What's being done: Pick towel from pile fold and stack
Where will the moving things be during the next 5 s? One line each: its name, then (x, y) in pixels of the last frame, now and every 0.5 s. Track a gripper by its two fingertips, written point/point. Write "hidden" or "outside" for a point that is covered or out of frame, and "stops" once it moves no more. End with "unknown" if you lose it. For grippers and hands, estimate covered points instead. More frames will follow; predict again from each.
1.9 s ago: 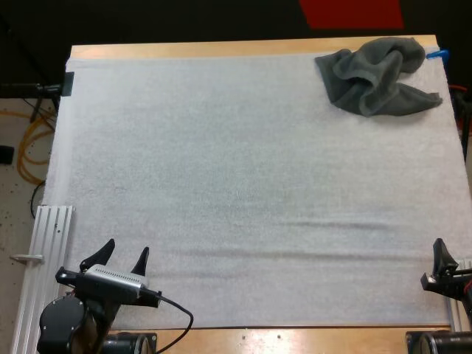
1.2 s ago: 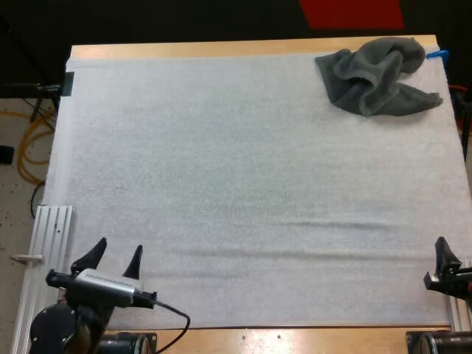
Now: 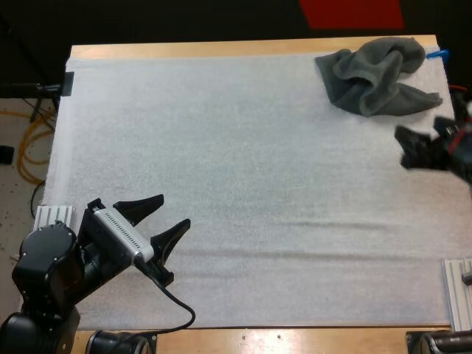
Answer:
dark grey towel: (381, 71) (381, 71) (381, 71) (397, 65) (413, 58) (412, 98) (369, 163) (291, 193) (259, 187) (252, 187) (252, 187)
robot's right gripper: (400, 131)/(438, 112) (386, 78)/(421, 64) (371, 68)/(401, 63) (380, 65)/(381, 65) outside (465, 32)/(466, 32) (390, 140)/(390, 140) (264, 160)/(264, 160) (229, 157)/(242, 131) (258, 156)/(276, 129) (317, 178)/(341, 159)

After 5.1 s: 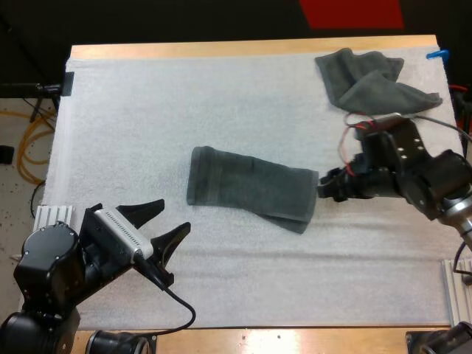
dark grey towel: (252, 187) (252, 187) (252, 187) (252, 187) (251, 186) (251, 180) (345, 150) (355, 171) (274, 189) (247, 200) (245, 202)
robot's left gripper: (163, 207)/(187, 227) (164, 216)/(187, 234) (164, 217)/(187, 234) (164, 217)/(187, 234) (164, 217)/(187, 234) (164, 217)/(187, 234) (164, 217)/(187, 234) (164, 217)/(187, 235) (173, 223)/(193, 242) stops
robot's right gripper: (328, 181)/(353, 165) (326, 199)/(349, 194) (309, 207)/(323, 208) (300, 205)/(312, 207) (302, 205)/(308, 206) (307, 193)/(307, 193) (355, 120)/(356, 120) (350, 138)/(351, 138) (226, 198)/(226, 198) (205, 197)/(222, 169) (285, 159)/(303, 139)

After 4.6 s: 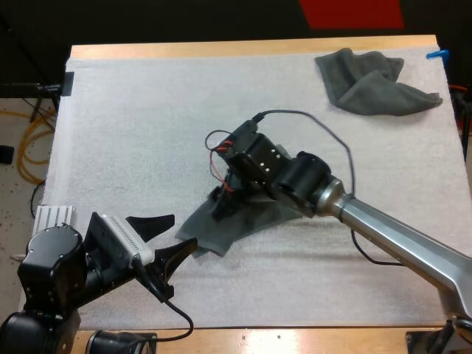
dark grey towel: (245, 202) (245, 202) (245, 202) (245, 202) (245, 202) (258, 168) (273, 122) (258, 132) (235, 186) (231, 229) (231, 236)
robot's left gripper: (173, 223)/(193, 243) (173, 224)/(193, 243) (165, 245)/(187, 259) (166, 247)/(188, 260) (171, 250)/(191, 264) (171, 250)/(191, 264) (171, 250)/(191, 264) (171, 250)/(191, 264) (171, 250)/(191, 264) (169, 248)/(190, 262) (161, 227)/(185, 237)
robot's right gripper: (218, 192)/(234, 165) (302, 153)/(322, 134) (324, 180)/(344, 167) (307, 202)/(325, 193) (306, 207)/(315, 203) (290, 159)/(291, 158) (274, 57)/(275, 56) (241, 138)/(242, 137) (214, 228)/(215, 226) (232, 282)/(233, 277) (243, 250)/(257, 220)

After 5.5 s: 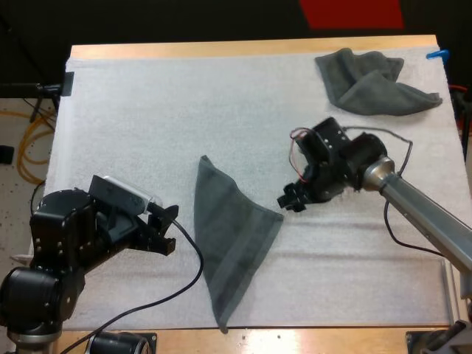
dark grey towel: (231, 236) (231, 236) (231, 236) (239, 237) (252, 238) (266, 239) (271, 239) (271, 239) (271, 239) (274, 240) (278, 221)
robot's left gripper: (149, 197)/(177, 206) (150, 205)/(177, 213) (150, 209)/(177, 217) (150, 209)/(177, 217) (180, 195)/(203, 201) (219, 148)/(240, 155) (235, 136)/(257, 146) (239, 153)/(260, 162) (240, 157)/(260, 166) (251, 164)/(252, 164) (258, 147)/(258, 147)
robot's right gripper: (291, 203)/(314, 184) (282, 214)/(299, 203) (271, 220)/(286, 213) (282, 214)/(283, 214) (333, 223)/(333, 223) (333, 221)/(334, 221) (333, 221)/(334, 221) (333, 221)/(334, 221) (333, 221)/(334, 221) (333, 221)/(334, 221) (347, 183)/(347, 182)

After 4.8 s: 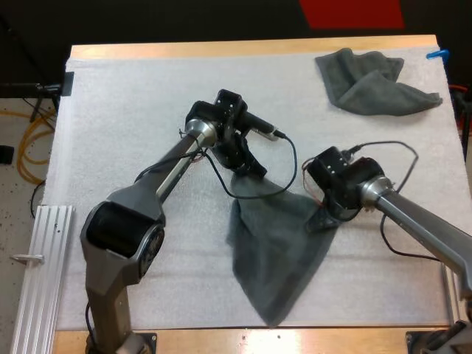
dark grey towel: (277, 242) (280, 190) (273, 207) (266, 224) (265, 226) (266, 225) (266, 217) (267, 208) (267, 201) stops
robot's left gripper: (256, 163)/(257, 163) (253, 121)/(254, 121) (223, 120)/(223, 121) (213, 181)/(213, 181) (225, 214)/(226, 214) (230, 160)/(231, 160) (232, 146)/(232, 146) (227, 139)/(228, 139) (227, 132)/(228, 132) (212, 104)/(232, 108) (170, 99)/(194, 105)
robot's right gripper: (341, 210)/(341, 210) (354, 139)/(355, 139) (348, 120)/(349, 120) (333, 184)/(333, 183) (331, 221)/(331, 220) (321, 161)/(322, 160) (317, 145)/(318, 145) (324, 137)/(325, 137) (328, 135)/(329, 135) (315, 114)/(346, 100) (339, 94)/(378, 76)

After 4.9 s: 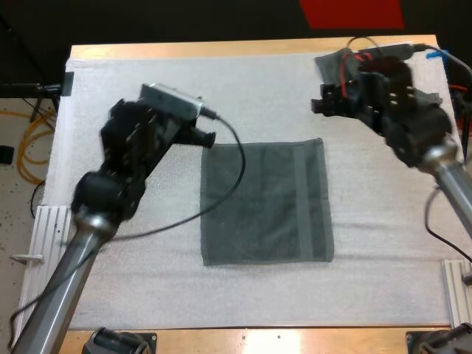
robot's left gripper: (181, 90)/(205, 95) (133, 165)/(159, 172) (144, 229)/(166, 235) (138, 240)/(161, 244) (140, 241)/(163, 245) (140, 242)/(163, 245) (140, 242)/(163, 245) (140, 242)/(163, 245) (140, 242)/(163, 245) (173, 227)/(193, 229) (189, 247)/(207, 244)
robot's right gripper: (331, 90)/(368, 73) (379, 142)/(425, 124) (399, 212)/(443, 197) (373, 245)/(409, 232) (347, 254)/(377, 245) (326, 250)/(353, 245) (321, 244)/(344, 244) (312, 247)/(332, 248) (318, 249)/(330, 250) (326, 251)/(327, 251) (326, 251)/(327, 251)

